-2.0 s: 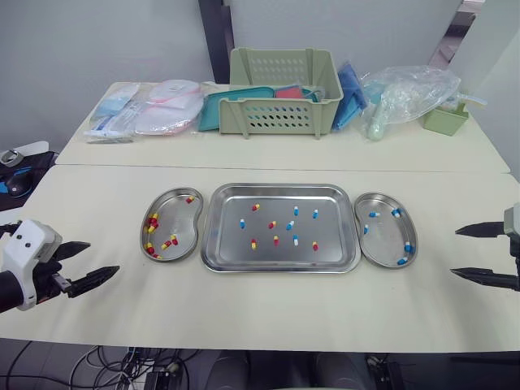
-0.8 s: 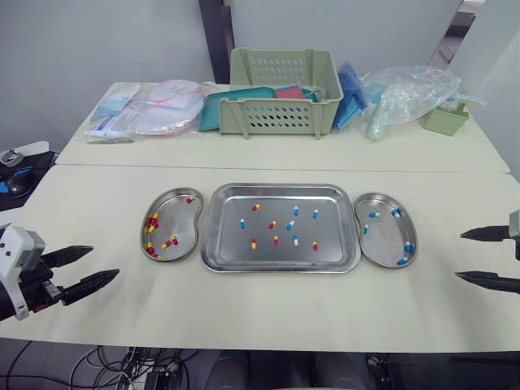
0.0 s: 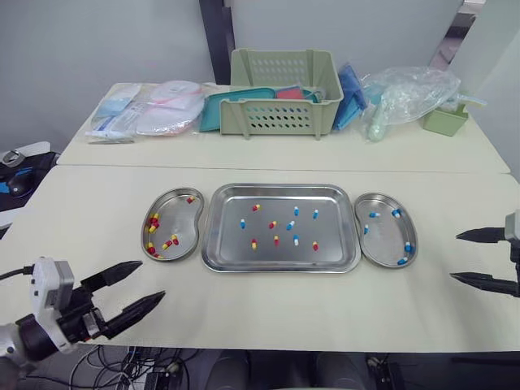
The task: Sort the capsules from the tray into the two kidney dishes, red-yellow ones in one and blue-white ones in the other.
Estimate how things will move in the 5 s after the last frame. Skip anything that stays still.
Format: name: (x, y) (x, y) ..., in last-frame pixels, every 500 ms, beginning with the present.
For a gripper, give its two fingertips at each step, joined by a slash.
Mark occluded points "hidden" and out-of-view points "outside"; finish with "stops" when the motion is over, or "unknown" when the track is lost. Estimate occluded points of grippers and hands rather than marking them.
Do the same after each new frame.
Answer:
blue-white capsule: (242, 223) (242, 223) (242, 223) (242, 223) (242, 223) (242, 223) hidden hidden (236, 224) (235, 218) (281, 207)
left gripper: (143, 262)/(166, 292) (180, 259)/(206, 292) (177, 264)/(204, 294) (174, 268)/(202, 296) (172, 266)/(200, 294) (178, 258)/(205, 288) (182, 257)/(208, 288) (183, 257)/(209, 287) (184, 256)/(210, 286) (185, 253)/(210, 284) (203, 262)/(226, 301)
right gripper: (456, 236)/(449, 274) (457, 240)/(450, 278) (383, 220)/(377, 262) (317, 204)/(309, 246) (276, 202)/(268, 234) (248, 212)/(236, 237) (238, 217)/(227, 236) (236, 219)/(228, 232) (234, 220)/(230, 229) (233, 214)/(230, 223) (280, 202)/(277, 212)

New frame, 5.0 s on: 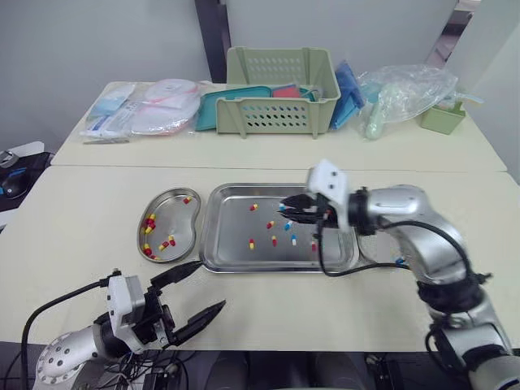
blue-white capsule: (281, 207) (381, 227) (383, 239) (384, 251) stops
left gripper: (203, 262)/(226, 301) (227, 273)/(240, 323) (229, 267)/(243, 317) (232, 261)/(246, 311) (206, 245)/(229, 286) (78, 245)/(115, 265) (44, 252)/(83, 267) (39, 261)/(76, 275) (45, 264)/(82, 279) (75, 258)/(109, 276) (158, 235)/(186, 262)
right gripper: (280, 202)/(277, 212) (380, 223)/(375, 232) (395, 221)/(382, 238) (409, 218)/(388, 243) (413, 217)/(390, 248) (462, 236)/(443, 270) (479, 245)/(463, 280) (485, 250)/(471, 287) (436, 257)/(424, 298) (367, 263)/(355, 308) (363, 263)/(349, 307)

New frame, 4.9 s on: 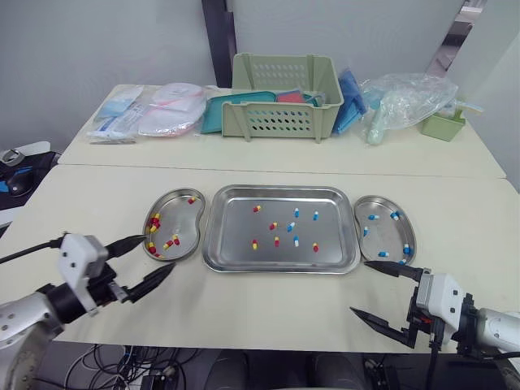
red-yellow capsule: (254, 244) (254, 244) (254, 244) (254, 244) (254, 244) (254, 244) (255, 244) (256, 241) (223, 230) (192, 224) (178, 224)
left gripper: (147, 236)/(175, 262) (204, 229)/(228, 258) (225, 225)/(242, 250) (247, 220)/(256, 241) (252, 226)/(258, 245) (257, 231)/(261, 248) (262, 237)/(263, 249) (262, 237)/(263, 245) (227, 225)/(230, 234) (185, 216)/(195, 227) (154, 212)/(174, 226)
right gripper: (364, 262)/(349, 307) (359, 263)/(346, 307) (354, 264)/(340, 307) (349, 265)/(333, 307) (348, 265)/(331, 306) (347, 264)/(329, 306) (347, 264)/(329, 305) (347, 263)/(329, 304) (338, 268)/(325, 314) (335, 268)/(325, 316) (341, 261)/(330, 308)

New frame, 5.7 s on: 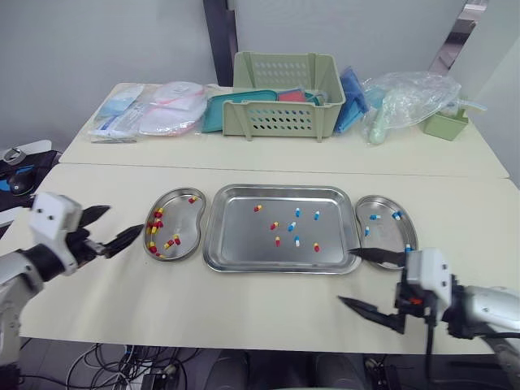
left gripper: (110, 207)/(145, 225) (80, 242)/(115, 258) (57, 270)/(92, 285) (63, 274)/(98, 287) (69, 274)/(105, 288) (102, 250)/(133, 270) (149, 210)/(174, 241) (213, 197)/(225, 217) (246, 193)/(255, 210) (254, 193)/(261, 207) (258, 202)/(264, 214)
right gripper: (348, 251)/(337, 297) (423, 233)/(414, 276) (471, 224)/(463, 265) (412, 245)/(404, 292) (357, 257)/(343, 302) (338, 258)/(317, 298) (336, 263)/(315, 301) (339, 258)/(315, 294) (338, 259)/(314, 293) stops

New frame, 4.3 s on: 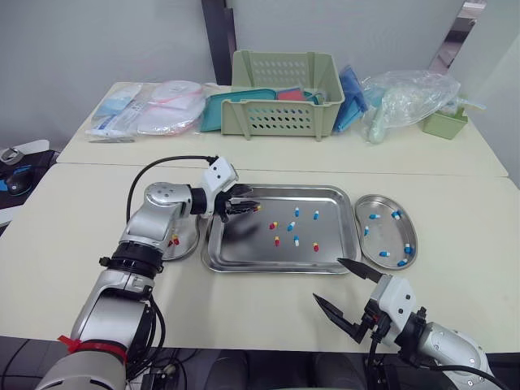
red-yellow capsule: (257, 208) (257, 208) hidden hidden hidden hidden (165, 235) (163, 242) (160, 248) stops
left gripper: (253, 189)/(260, 204) (256, 199)/(263, 213) (261, 205)/(264, 212) (232, 188)/(234, 193) (187, 200)/(189, 204) (158, 213)/(164, 216) (142, 221)/(157, 225) (102, 235)/(127, 244) (62, 249)/(96, 263) (60, 266)/(95, 280) (60, 266)/(96, 280)
right gripper: (337, 259)/(313, 293) (336, 259)/(311, 293) (336, 258)/(310, 292) (326, 256)/(305, 295) (311, 250)/(296, 294) (303, 249)/(291, 296) (328, 252)/(316, 297) (387, 247)/(373, 289) (446, 243)/(431, 281) (474, 236)/(460, 272) (473, 235)/(461, 272)

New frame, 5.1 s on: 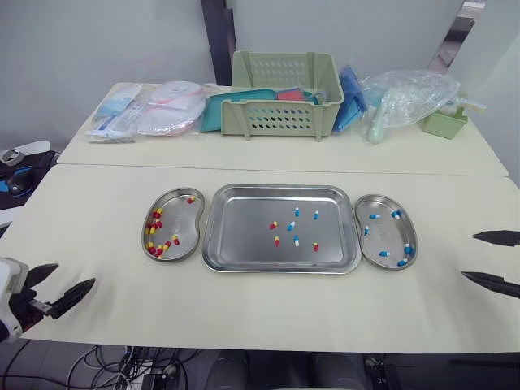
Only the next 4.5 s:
left gripper: (59, 265)/(96, 279) (64, 245)/(99, 263) (149, 248)/(174, 277) (168, 246)/(191, 278) (188, 231)/(209, 262) (227, 218)/(242, 253) (266, 226)/(271, 249) (279, 230)/(282, 245) (282, 233)/(285, 248) (282, 235)/(285, 249)
right gripper: (472, 236)/(461, 272) (465, 236)/(453, 273) (379, 260)/(366, 309) (354, 272)/(333, 313) (358, 278)/(337, 318) (349, 279)/(326, 319) (345, 279)/(321, 318) (341, 279)/(317, 318) (340, 278)/(315, 316) (340, 277)/(314, 314)

